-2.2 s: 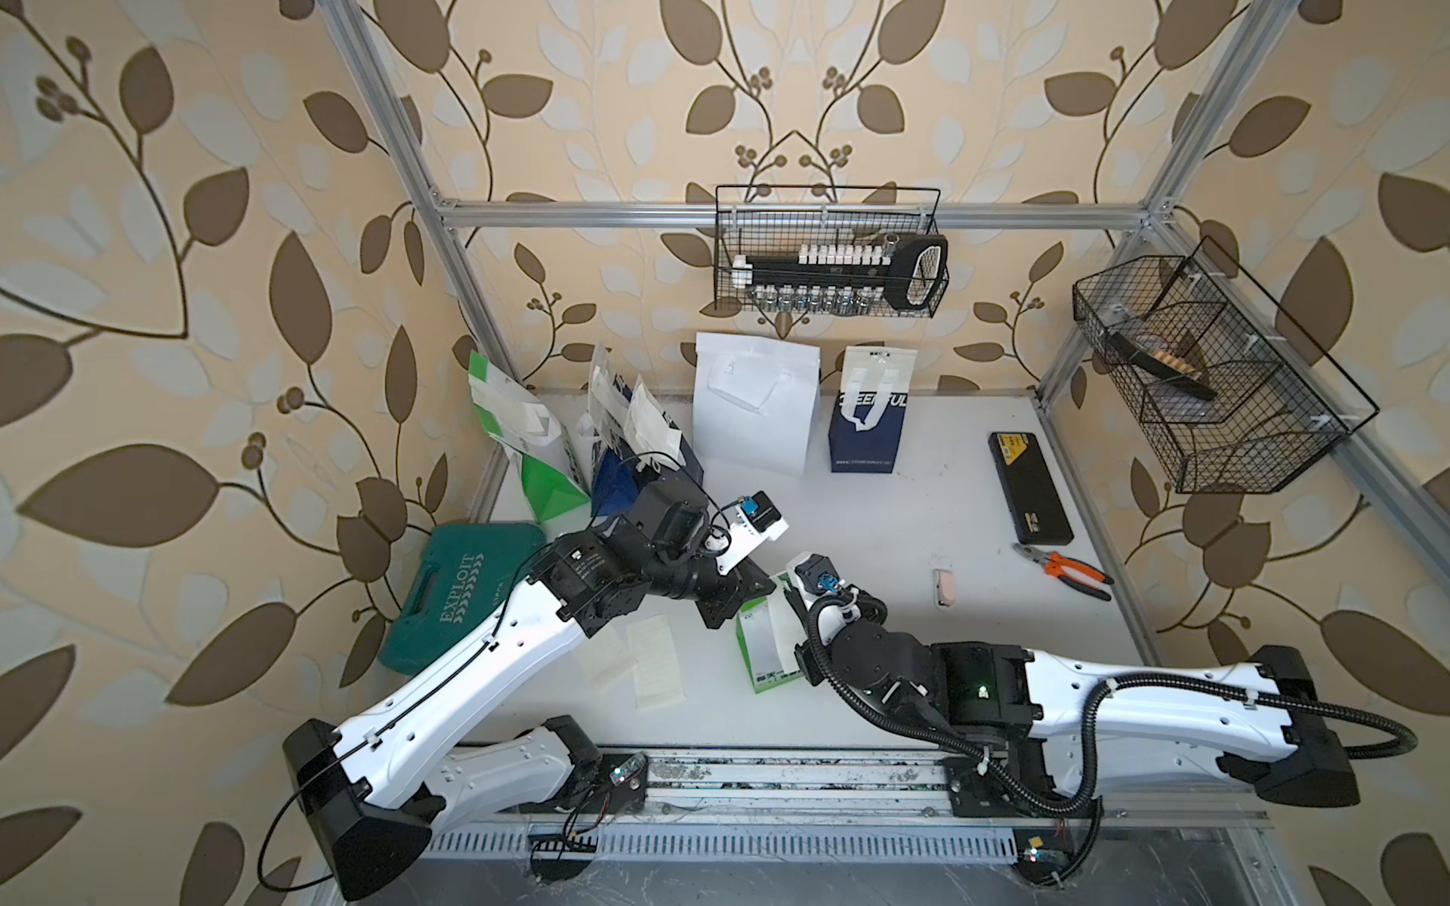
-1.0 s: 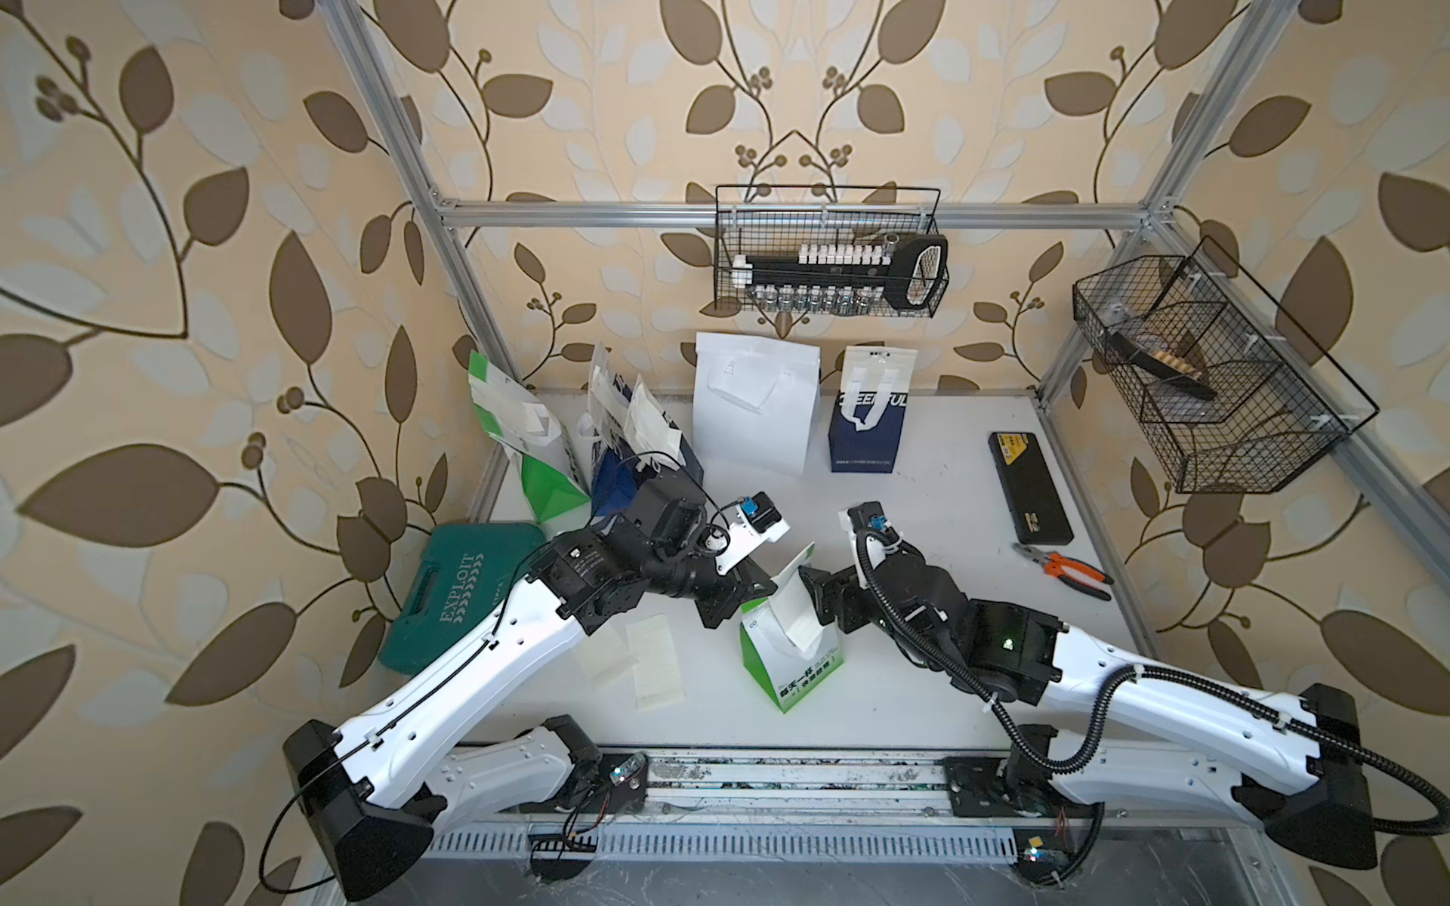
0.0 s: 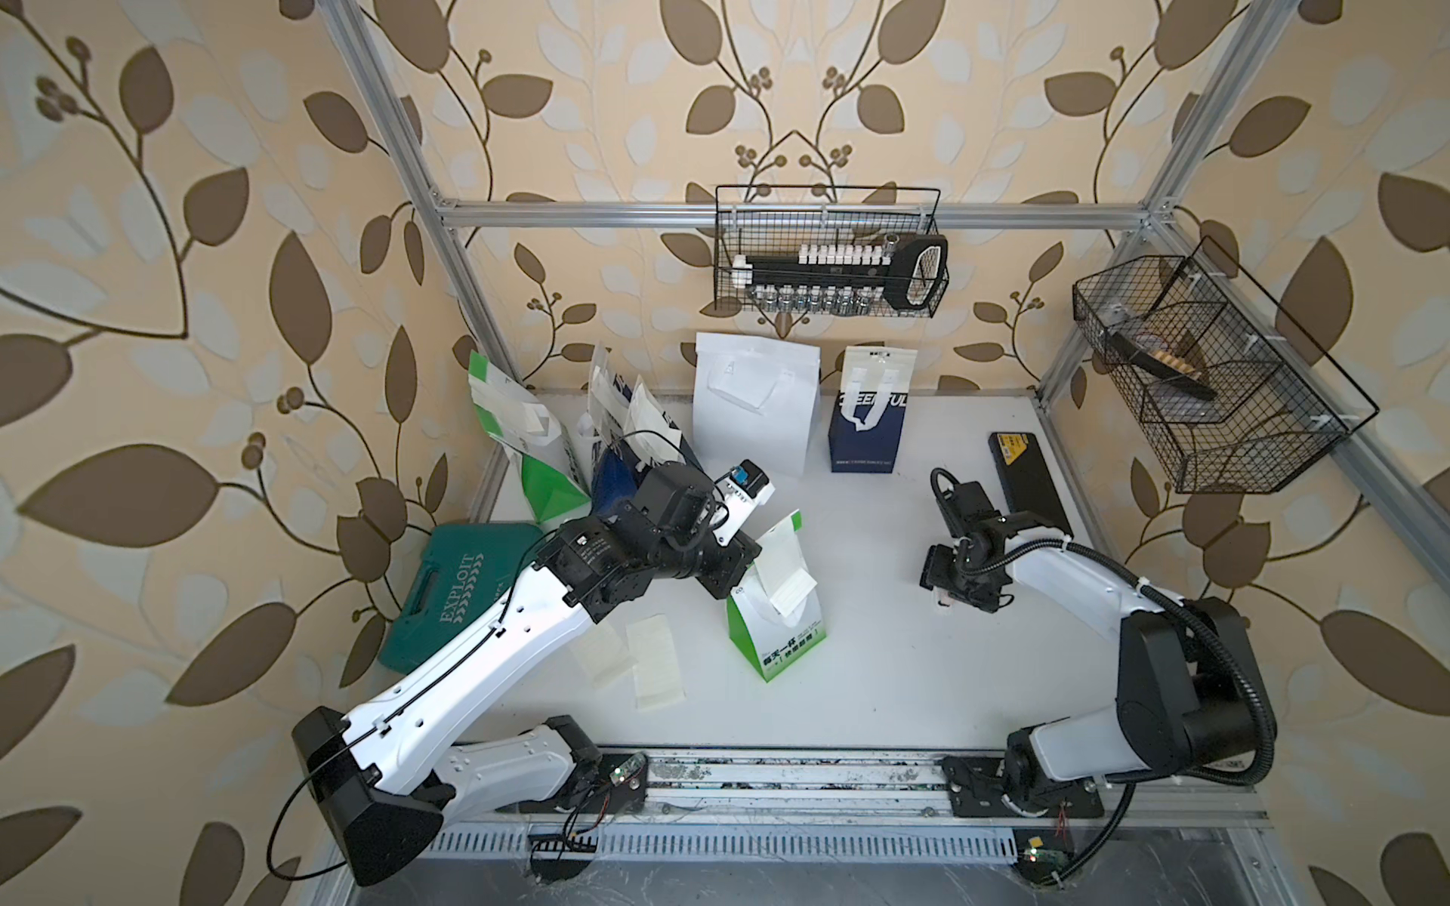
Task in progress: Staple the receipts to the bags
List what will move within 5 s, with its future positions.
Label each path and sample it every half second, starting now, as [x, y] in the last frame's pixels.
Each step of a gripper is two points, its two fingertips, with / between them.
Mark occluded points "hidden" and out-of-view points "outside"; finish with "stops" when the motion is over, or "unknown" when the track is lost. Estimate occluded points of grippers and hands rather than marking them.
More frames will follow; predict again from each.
green and white paper bag: [777, 602] [777, 602] [781, 604] [788, 606] [796, 610] stops
small pink stapler: [942, 587] [947, 589] [912, 563] [850, 521] [797, 487] [789, 492] [785, 499] [780, 504] [782, 510] [784, 517] [789, 535]
robot's right gripper: [929, 584]/[970, 599] [937, 581]/[962, 586] [948, 567]/[961, 569] [836, 501]/[848, 497] [784, 486]/[796, 482] [780, 490]/[791, 485] [774, 500]/[786, 495] [766, 506]/[778, 500] [768, 508]/[781, 501] [773, 517]/[786, 511] [797, 549]/[835, 521]

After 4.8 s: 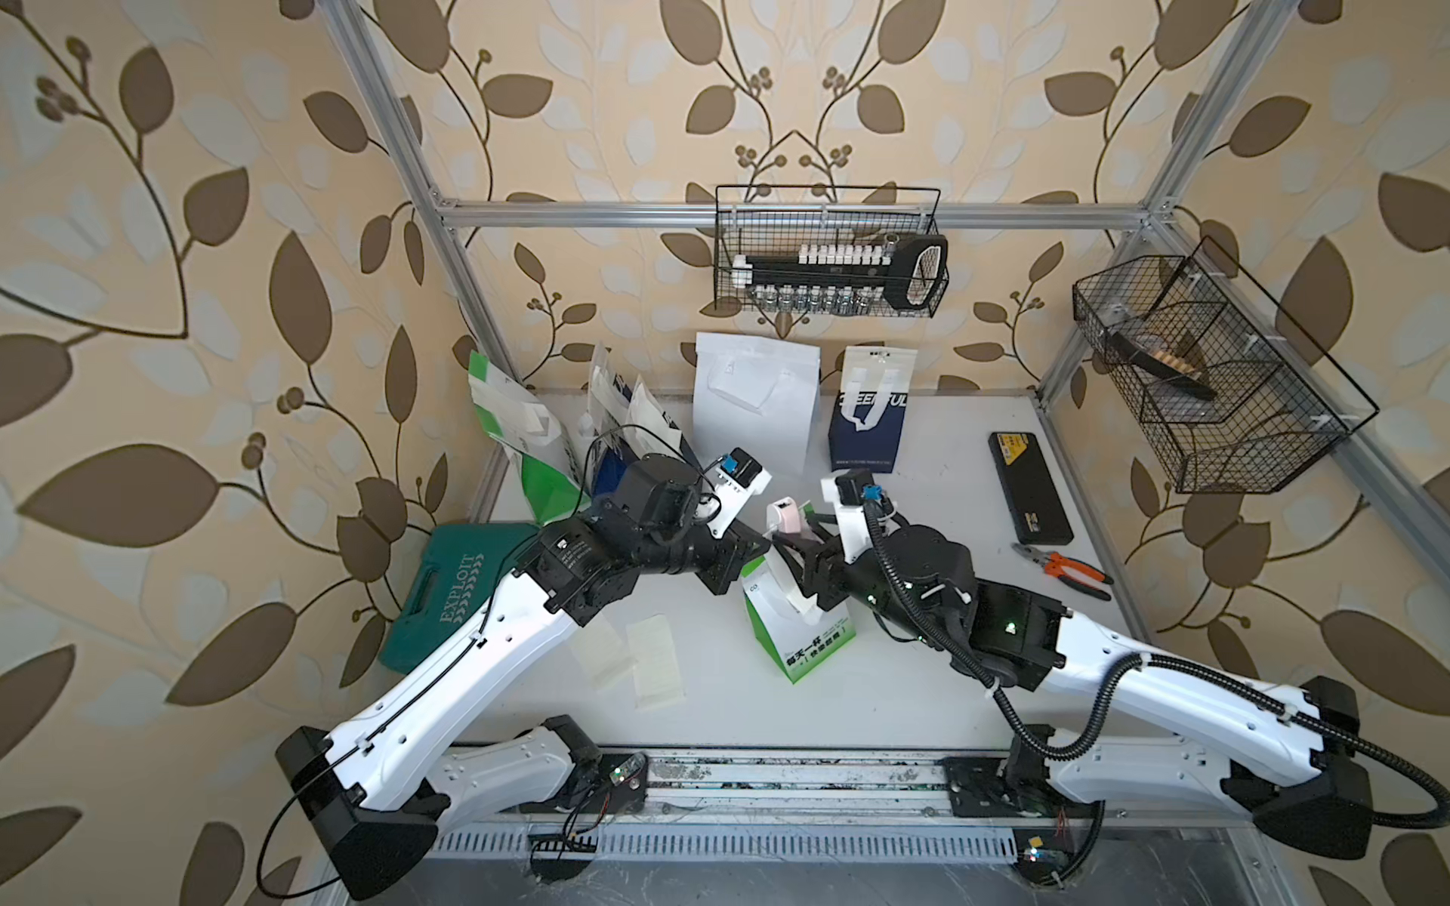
green and white paper bag: [797, 612] [803, 627] [810, 644] [814, 651] [818, 641] [814, 630] [809, 618] [804, 612] [797, 614] [790, 616] [802, 663]
white paper receipt: [802, 582] [808, 603] [814, 622] [820, 624] [825, 612] [819, 598] [812, 584] [807, 578] [801, 586] [796, 594] [806, 632]
small pink stapler: [786, 521] [794, 557] [793, 575] [794, 572] [800, 562] [796, 545] [793, 529] [804, 539] [836, 588] [868, 638] [874, 648]
robot's left gripper: [766, 544]/[767, 545] [774, 568]/[774, 569] [781, 585]/[781, 587] [784, 587]/[784, 588] [786, 575]/[787, 576] [776, 549]/[777, 550] [776, 547]/[777, 548] [773, 543]/[774, 544] [755, 547]/[756, 548] [761, 564]/[762, 565] [772, 607]/[773, 608]
robot's right gripper: [775, 539]/[807, 521] [817, 556]/[851, 515] [797, 604]/[809, 548] [792, 604]/[793, 579] [795, 589]/[807, 537] [802, 540]/[830, 508] [773, 538]/[795, 517] [791, 497]/[806, 490] [862, 543]/[875, 541] [852, 642]/[887, 636] [831, 602]/[851, 564]

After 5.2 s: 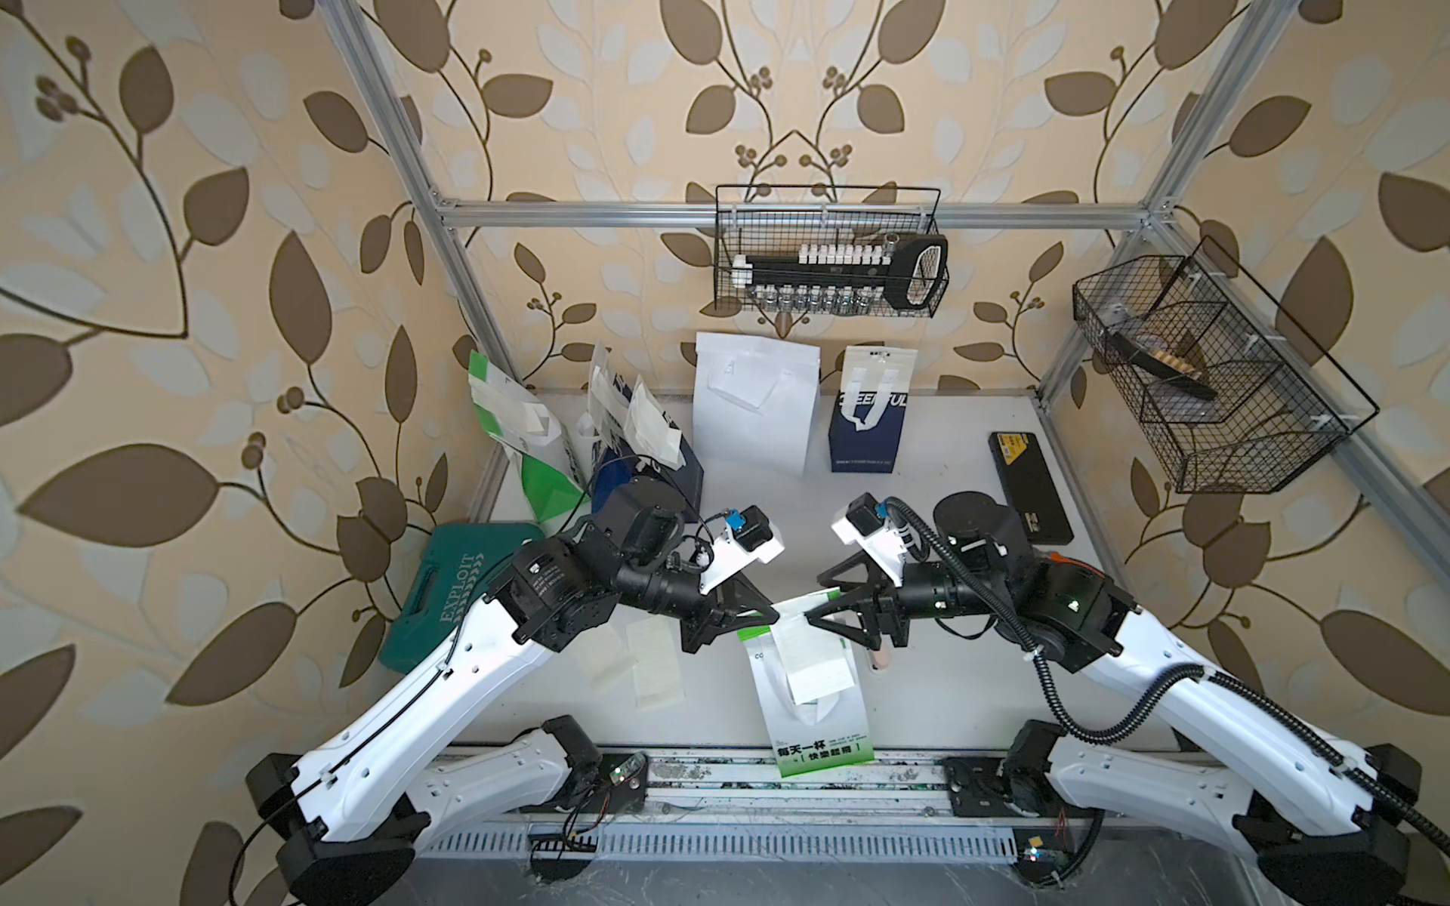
green and white paper bag: [809, 686] [899, 575] [967, 504] [968, 477] [960, 455] [961, 442] stops
white paper receipt: [811, 650] [896, 533] [966, 462] hidden hidden [981, 417] stops
navy and white paper bag: [870, 412] [870, 412] [870, 412] [870, 412] [870, 412] [870, 412] [870, 412] [860, 412] [847, 412] [850, 450] [854, 488]
robot's left gripper: [775, 616]/[776, 617] [734, 532]/[775, 586] [685, 516]/[738, 562] [672, 518]/[727, 562] [675, 518]/[731, 560] [682, 522]/[736, 563] [696, 528]/[747, 573] [699, 529]/[750, 572] [700, 529]/[751, 572] [696, 526]/[748, 567] [711, 514]/[759, 558]
robot's right gripper: [809, 617]/[820, 584] [901, 499]/[904, 499] [995, 429]/[998, 429] [988, 393]/[994, 395] [963, 398]/[1006, 414] [927, 345]/[970, 355] [892, 336]/[932, 338] [869, 353]/[903, 352] [881, 364]/[884, 363] [874, 370]/[876, 369] [906, 435]/[908, 434]

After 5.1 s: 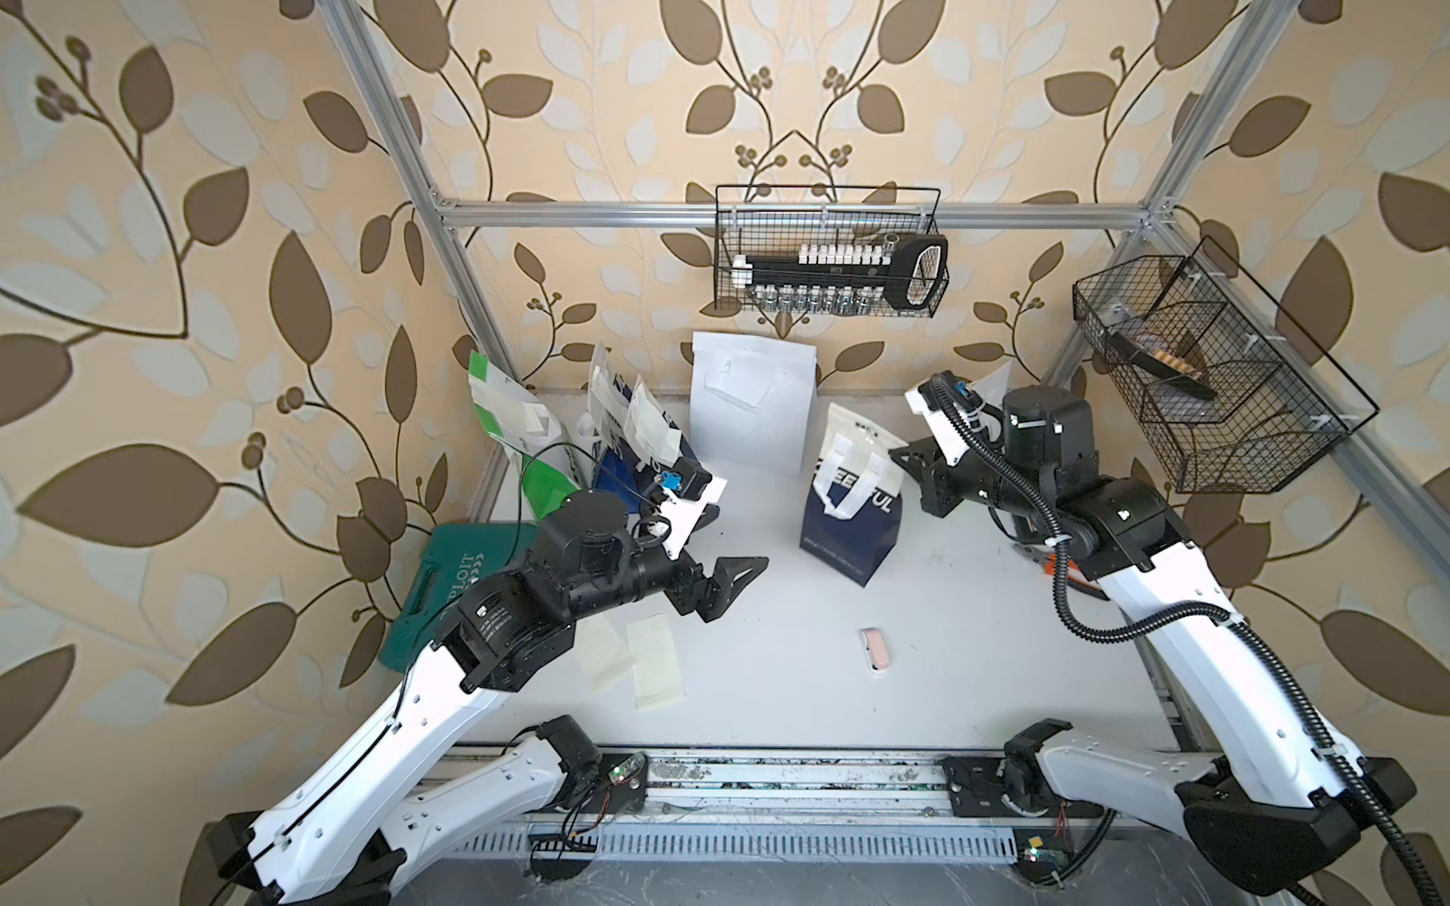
navy and white paper bag: [854, 496] [802, 607] [788, 609] [764, 572] [714, 530] [621, 473] [566, 460] [564, 462] [659, 528] [754, 593] [780, 604]
white paper receipt: [655, 661] [655, 661] [655, 661] [655, 661] [655, 661] [655, 661] [655, 661] [650, 666] [753, 631] [856, 596] [823, 605]
robot's left gripper: [720, 513]/[764, 560] [741, 500]/[775, 555] [772, 526]/[785, 552] [774, 525]/[775, 527] [702, 472]/[704, 473] [582, 432]/[584, 432] [529, 427]/[531, 427] [527, 429]/[530, 429] [617, 463]/[619, 464] [753, 526]/[754, 527] [776, 534]/[777, 535]
robot's right gripper: [891, 455]/[892, 454] [832, 532]/[832, 530] [824, 535]/[824, 533] [821, 525]/[822, 506] [806, 546]/[831, 525] [703, 649]/[730, 625] [645, 628]/[671, 608] [647, 636]/[648, 634] [751, 601]/[753, 600] [849, 564]/[851, 562] [806, 589]/[807, 588]

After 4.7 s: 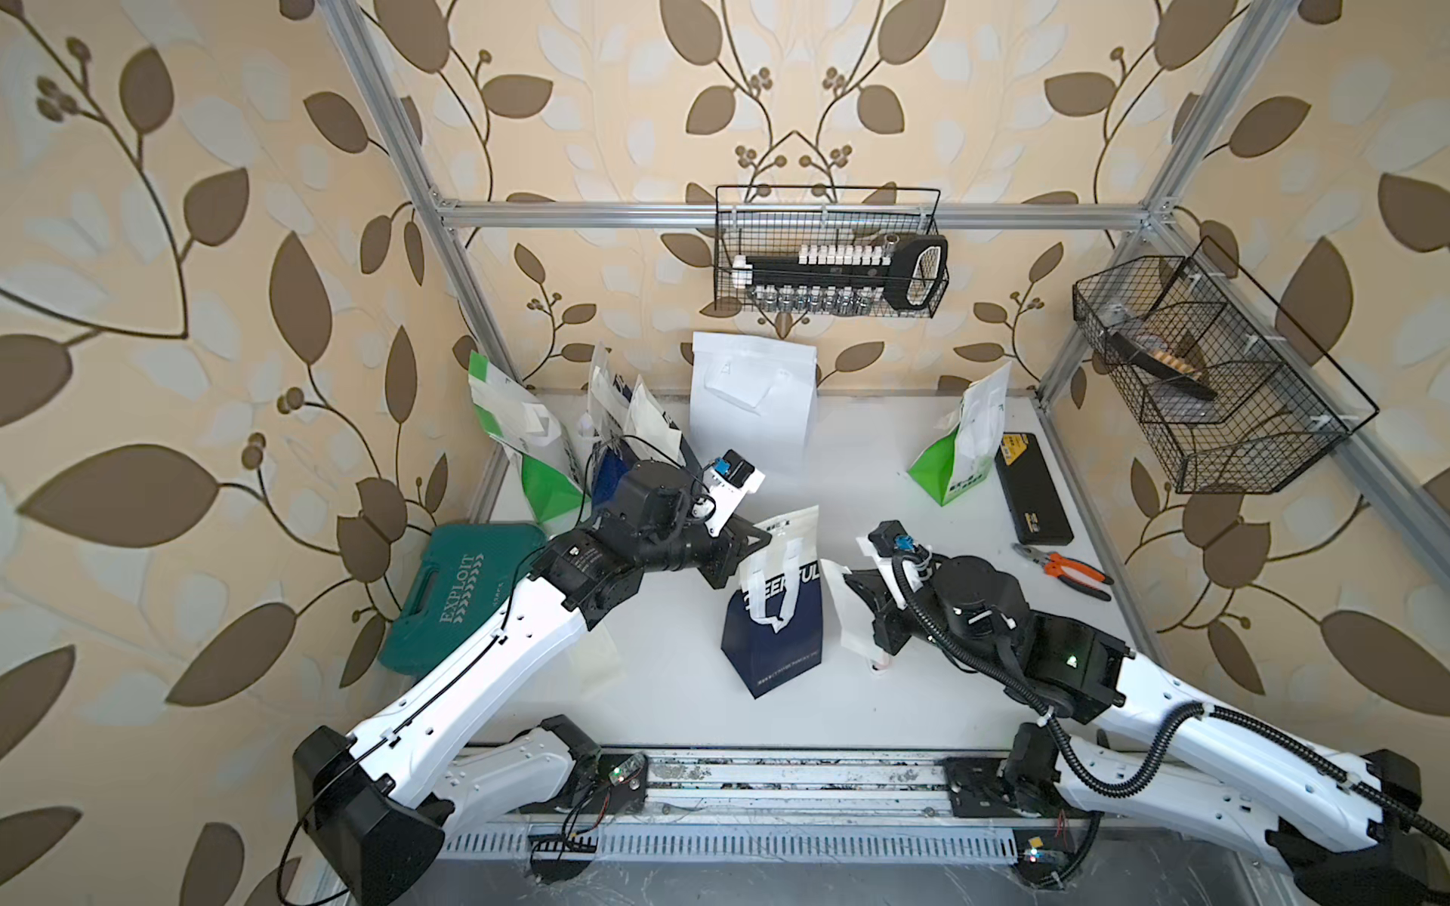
white paper receipt: [854, 612] [802, 600] [811, 598] [798, 603] [785, 608] [773, 608] stops
robot's left gripper: [767, 536]/[768, 537] [776, 538]/[777, 539] [768, 553]/[773, 560] [768, 560]/[783, 580] [757, 565]/[774, 587] [750, 563]/[764, 583] [755, 570]/[760, 578] [758, 571]/[759, 572] [765, 577]/[766, 579] [763, 579]/[764, 580] [759, 565]/[761, 567]
robot's right gripper: [845, 579]/[846, 578] [796, 577]/[797, 575] [807, 564]/[808, 563] [795, 575]/[797, 573] [778, 573]/[779, 572] [766, 570]/[767, 568] [763, 572]/[764, 570] [780, 558]/[807, 538] [776, 573]/[810, 543] [834, 529]/[877, 523] [853, 631]/[894, 628]

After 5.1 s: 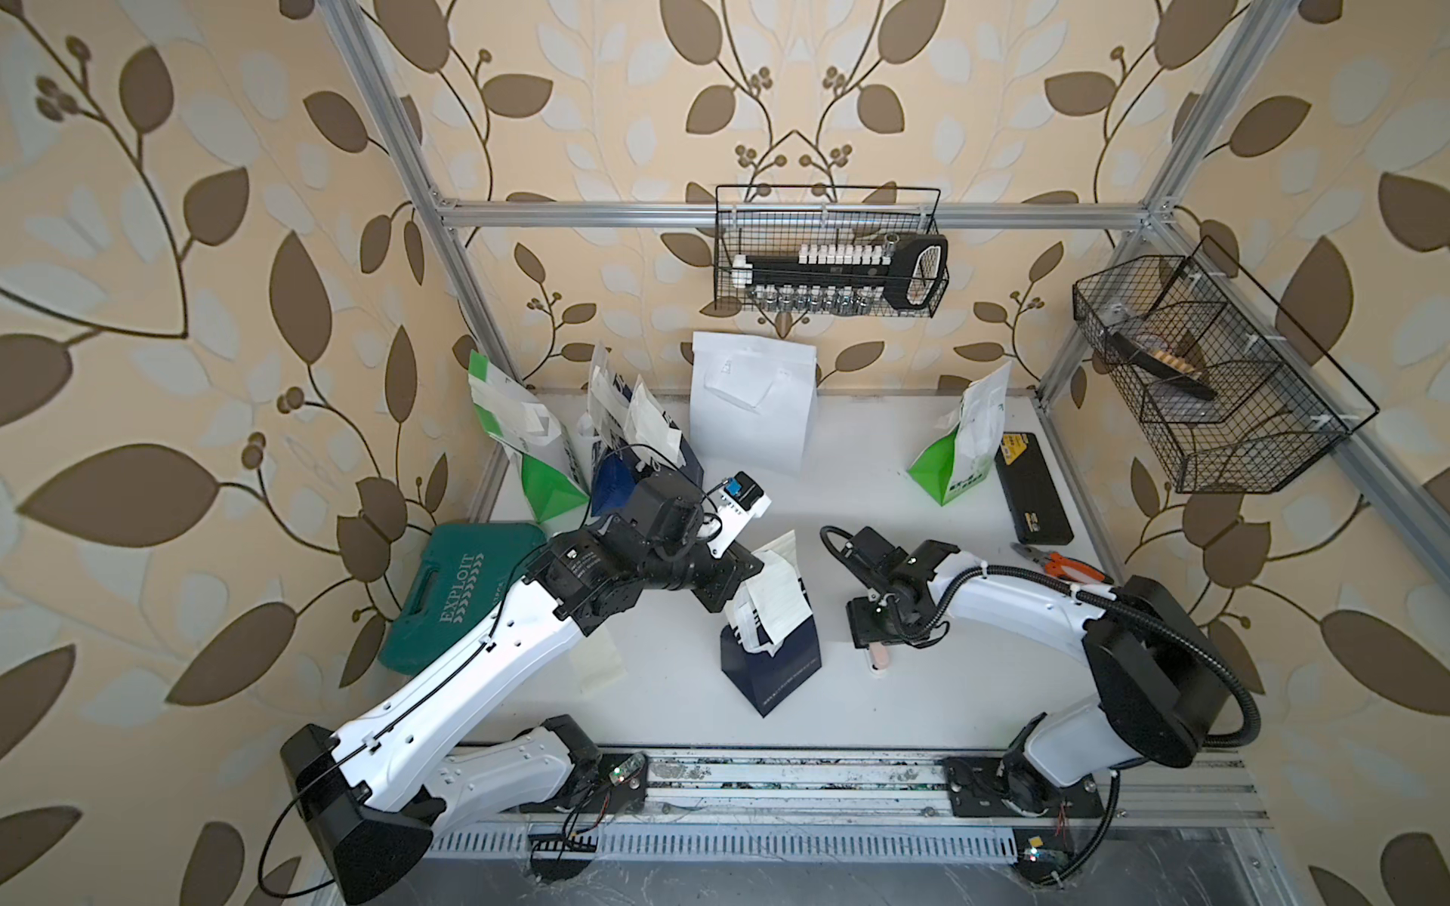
small pink stapler: [874, 648] [879, 648] [880, 645] [879, 641] hidden hidden [785, 490] [799, 491] [787, 496] [771, 502] [766, 506]
robot's right gripper: [856, 638]/[895, 634] [864, 647]/[891, 642] [864, 639]/[882, 636] [864, 639]/[877, 636] [833, 512]/[846, 509] [764, 490]/[777, 488] [760, 494]/[773, 493] [780, 496]/[793, 494] [770, 496]/[782, 492] [757, 501]/[769, 496] [749, 509]/[761, 503]

